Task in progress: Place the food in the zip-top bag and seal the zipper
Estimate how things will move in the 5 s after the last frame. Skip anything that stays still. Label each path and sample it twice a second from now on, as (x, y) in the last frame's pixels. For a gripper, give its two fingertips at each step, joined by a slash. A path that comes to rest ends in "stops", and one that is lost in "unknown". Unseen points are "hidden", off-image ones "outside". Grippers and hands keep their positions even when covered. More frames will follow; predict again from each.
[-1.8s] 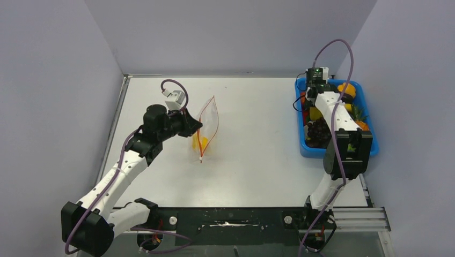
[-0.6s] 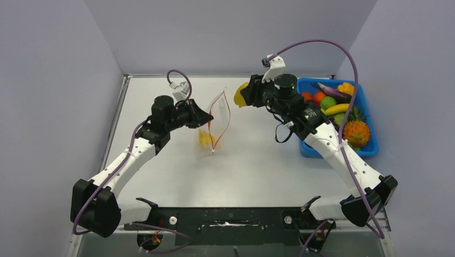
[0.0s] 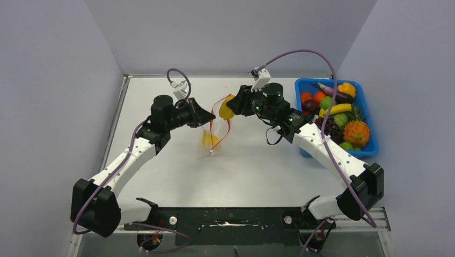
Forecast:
yellow star fruit: (227, 107) (224, 111) (219, 123) (213, 135) (211, 137) (208, 137) stops
robot's left gripper: (215, 116)/(215, 116) (215, 116)/(215, 116) (215, 116)/(215, 116) (214, 116)/(214, 116) (210, 118)/(210, 118) (207, 118)/(207, 118) stops
robot's right gripper: (229, 104)/(234, 103) (226, 106)/(231, 105) (227, 111)/(235, 110) (227, 113)/(240, 112) (267, 94)/(286, 96) (308, 97)/(321, 101) (318, 104)/(330, 108) (313, 100)/(324, 104) (310, 99)/(322, 105) stops

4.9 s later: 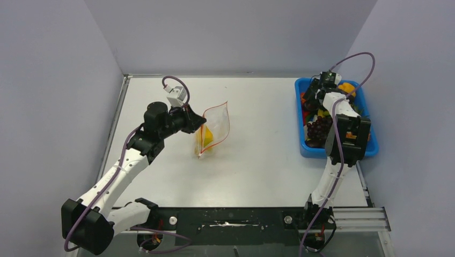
dark red round fruit: (311, 106) (311, 106) (311, 106) (311, 105) (314, 104) (309, 104) (281, 99) (252, 101) (225, 107) (221, 118) (216, 134)
robot's right gripper: (308, 99)/(319, 105) (306, 99)/(317, 105) (305, 99)/(316, 105) (308, 100)/(316, 105) (313, 96)/(322, 101) (316, 100)/(325, 105) (283, 92)/(293, 95) (240, 93)/(250, 92) (219, 99)/(228, 98) (216, 103)/(227, 102) (217, 108)/(231, 105)

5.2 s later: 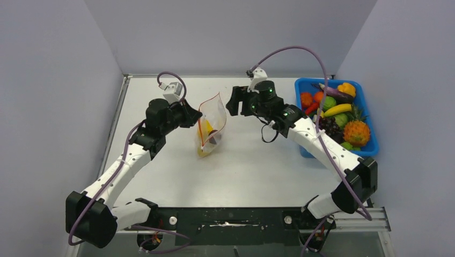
robot's right gripper: (229, 105)/(244, 103) (292, 99)/(307, 103) (324, 111)/(335, 122) (346, 111)/(353, 125) (359, 119)/(370, 135) (361, 119)/(377, 133) (351, 110)/(371, 120) (351, 109)/(368, 115) (353, 114)/(365, 117) (355, 114)/(359, 115) (353, 111)/(355, 111)

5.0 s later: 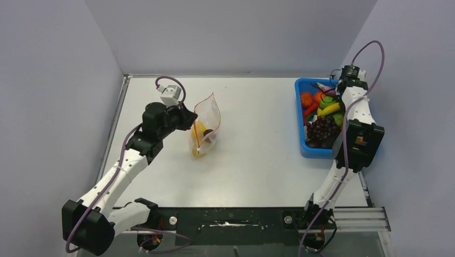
clear zip-top bag with red zipper: (205, 127) (205, 127) (205, 127) (211, 126) (214, 126) (215, 129) (218, 133) (220, 134) (220, 135) stops
small yellow banana bunch: (198, 148) (198, 148) (198, 149) (205, 147) (206, 147) (206, 150) (207, 154) (209, 155) stops
yellow star fruit: (199, 131) (198, 131) (199, 131) (208, 128) (209, 128) (208, 132) (208, 136) (210, 139) stops
dark red round fruit: (209, 135) (208, 135) (208, 136) (214, 135) (216, 134) (217, 137) (219, 141) (220, 144) hidden hidden hidden
toy pineapple: (353, 126) (340, 115) (322, 104) (274, 95) (240, 94) (230, 103) (230, 113) (229, 121) (227, 127) (224, 132) (225, 133)
robot's left gripper: (196, 115)/(196, 115) (195, 115)/(195, 115) (196, 115)/(196, 115) (201, 111)/(201, 111) (205, 112)/(205, 112) (209, 112)/(209, 112) (211, 112)/(211, 112) (213, 114)/(213, 114) (214, 118)/(214, 118) (215, 121)/(215, 121) (217, 122)/(217, 122)
robot's right gripper: (353, 110)/(355, 110) (350, 92)/(352, 93) (325, 80)/(327, 80) (274, 70)/(277, 69) (240, 81)/(242, 79) (231, 90)/(232, 88) (228, 100)/(229, 98) (226, 110)/(226, 107) (228, 122)/(228, 118) (223, 126)/(223, 122) (224, 130)/(223, 127)

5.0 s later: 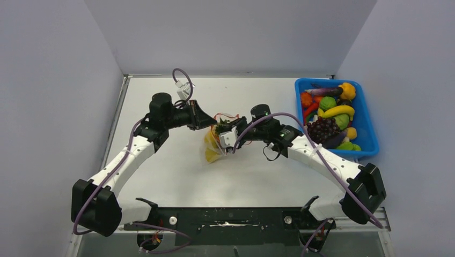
clear zip-top bag with red zipper: (223, 138) (221, 136) (223, 131) (224, 127) (224, 126) (224, 128) (225, 126) (225, 124) (225, 128) (228, 135) (226, 136)
small yellow banana bunch: (213, 154) (208, 153) (211, 147) (212, 141) (211, 139) (211, 144) (215, 142) (214, 139) (214, 144) (219, 158) (215, 157)
yellow star fruit: (212, 141) (210, 138) (211, 135) (213, 132) (212, 132) (212, 132) (215, 129) (214, 128) (215, 132) (221, 145) (219, 146)
dark red round fruit: hidden hidden hidden (221, 140) (220, 139) (222, 139) (223, 136) (223, 135) (223, 140) (230, 149) (227, 150)
toy pineapple: (225, 133) (225, 130) (227, 124) (228, 120) (228, 119) (230, 120) (231, 118) (231, 118) (232, 119) (231, 127) (230, 131)
robot's left gripper: (217, 121)/(217, 121) (203, 118)/(208, 121) (214, 140)/(220, 148) (222, 145)/(228, 154) (224, 142)/(229, 148) (221, 142)/(221, 142) (223, 142)/(228, 149) (225, 137)/(231, 144) (224, 137)/(224, 137) (220, 136)/(220, 136) (219, 135)/(219, 135)
robot's right gripper: (224, 131)/(223, 127) (223, 127)/(223, 125) (228, 113)/(229, 112) (229, 113)/(230, 112) (229, 113)/(230, 112) (230, 115)/(231, 114) (231, 110)/(231, 110) (230, 108)/(231, 108) (231, 116)/(231, 116) (229, 123)/(229, 123) (226, 133)/(226, 132)

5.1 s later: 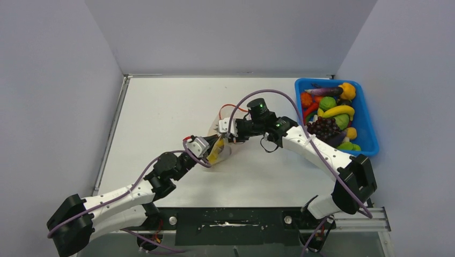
clear zip-top bag with red zipper: (226, 136) (229, 137) (228, 137) (224, 139) (224, 139) (224, 137) (223, 138) (223, 142) (222, 145) stops
small yellow banana bunch: (214, 156) (212, 151) (211, 151) (208, 150) (207, 149) (205, 150) (202, 150) (201, 156) (200, 160) stops
yellow star fruit: (218, 146) (215, 142) (215, 142) (212, 139) (211, 139) (211, 142) (209, 141) (207, 146) (205, 150) stops
dark red round fruit: (226, 150) (224, 148) (223, 148) (221, 148) (220, 147) (216, 149) (212, 149) (214, 153) (214, 157) stops
toy pineapple: (230, 132) (232, 133) (232, 133) (230, 134) (230, 134) (228, 135) (226, 136) (226, 140) (226, 144) stops
robot's left gripper: (218, 135)/(218, 135) (217, 137)/(217, 137) (217, 136)/(217, 136) (216, 134)/(216, 134) (215, 134)/(215, 134) (212, 131)/(212, 131) (204, 130)/(204, 130) (207, 139)/(207, 139) stops
robot's right gripper: (226, 137)/(225, 131) (238, 118)/(242, 105) (242, 129)/(245, 121) (222, 131)/(223, 130) (223, 135)/(225, 126) (241, 114)/(250, 104) (270, 88)/(283, 87) (320, 94)/(330, 98) (330, 109)/(339, 118) (324, 120)/(330, 129) (322, 124)/(325, 128)

